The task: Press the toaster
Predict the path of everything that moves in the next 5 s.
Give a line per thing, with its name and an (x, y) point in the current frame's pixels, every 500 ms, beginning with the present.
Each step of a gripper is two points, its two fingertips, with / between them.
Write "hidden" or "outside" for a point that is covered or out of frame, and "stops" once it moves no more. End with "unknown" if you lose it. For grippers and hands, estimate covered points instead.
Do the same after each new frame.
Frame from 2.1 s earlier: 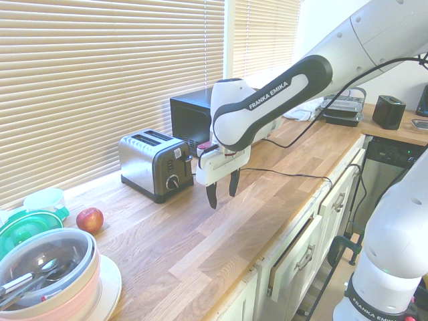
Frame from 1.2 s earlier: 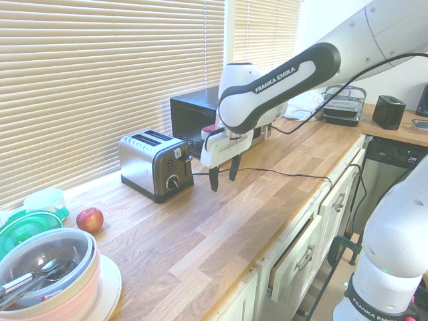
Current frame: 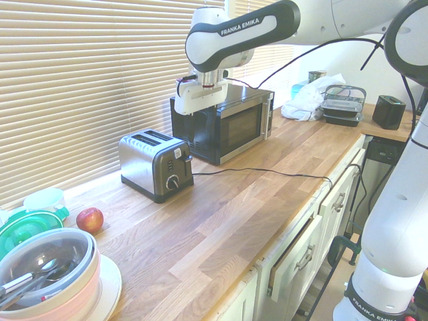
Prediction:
robot gripper: (190, 144)/(210, 135) (188, 147)/(208, 139) (195, 143)/(201, 140) (190, 145)/(195, 143) (187, 150)/(192, 148) (186, 154)/(191, 152) (188, 159)/(192, 156) (187, 156)/(192, 154) (188, 157)/(192, 155) (186, 158)/(191, 155) (185, 162)/(189, 160)

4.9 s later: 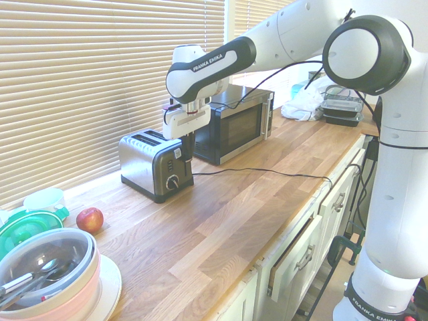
toaster lever: (188, 159) (188, 159) (191, 156) (191, 156) (191, 156) (191, 158) (192, 161) (191, 165) stops
robot gripper: (187, 160)/(191, 157) (179, 170)/(184, 167) (185, 159)/(190, 156) (187, 152)/(192, 149) (188, 154)/(193, 152) (188, 158)/(192, 155) (187, 162)/(192, 160) (187, 165)/(192, 162) (186, 169)/(191, 167) stops

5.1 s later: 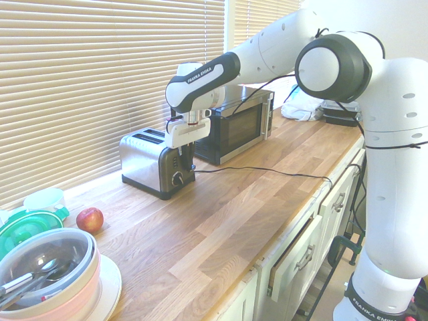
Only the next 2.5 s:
robot gripper: (186, 169)/(191, 167) (185, 171)/(194, 166) (186, 176)/(204, 167) (195, 185)/(213, 174) (213, 195)/(227, 183) (217, 193)/(231, 181)

